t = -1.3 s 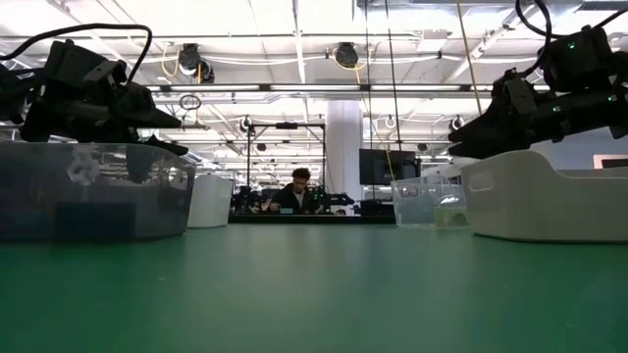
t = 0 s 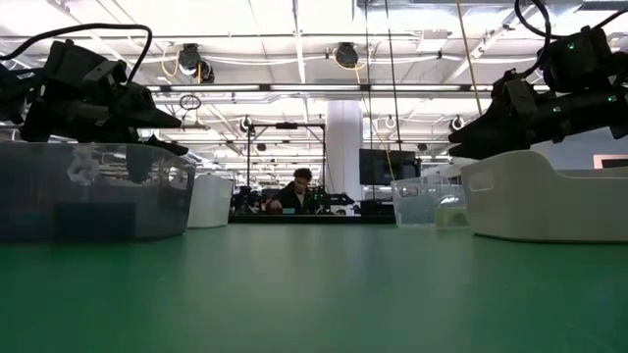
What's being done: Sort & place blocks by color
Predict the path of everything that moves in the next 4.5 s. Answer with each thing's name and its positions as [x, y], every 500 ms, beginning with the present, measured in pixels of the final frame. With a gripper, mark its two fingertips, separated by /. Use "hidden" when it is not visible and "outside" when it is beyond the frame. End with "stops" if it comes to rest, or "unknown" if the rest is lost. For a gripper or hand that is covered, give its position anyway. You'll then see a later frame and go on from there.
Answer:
robot's left gripper: [187, 148]/[179, 122] [187, 148]/[179, 122] [187, 148]/[179, 122] [187, 148]/[179, 122] [187, 148]/[179, 122] [187, 148]/[180, 122] [186, 114]/[173, 88] [157, 37]/[133, 10] [139, 11]/outside [136, 8]/outside
robot's right gripper: [453, 149]/[453, 161] [453, 149]/[453, 161] [453, 149]/[453, 161] [453, 149]/[453, 161] [453, 149]/[453, 160] [453, 149]/[453, 160] [453, 149]/[453, 160] [453, 149]/[453, 160] [455, 117]/[454, 130] [474, 67]/[473, 81]

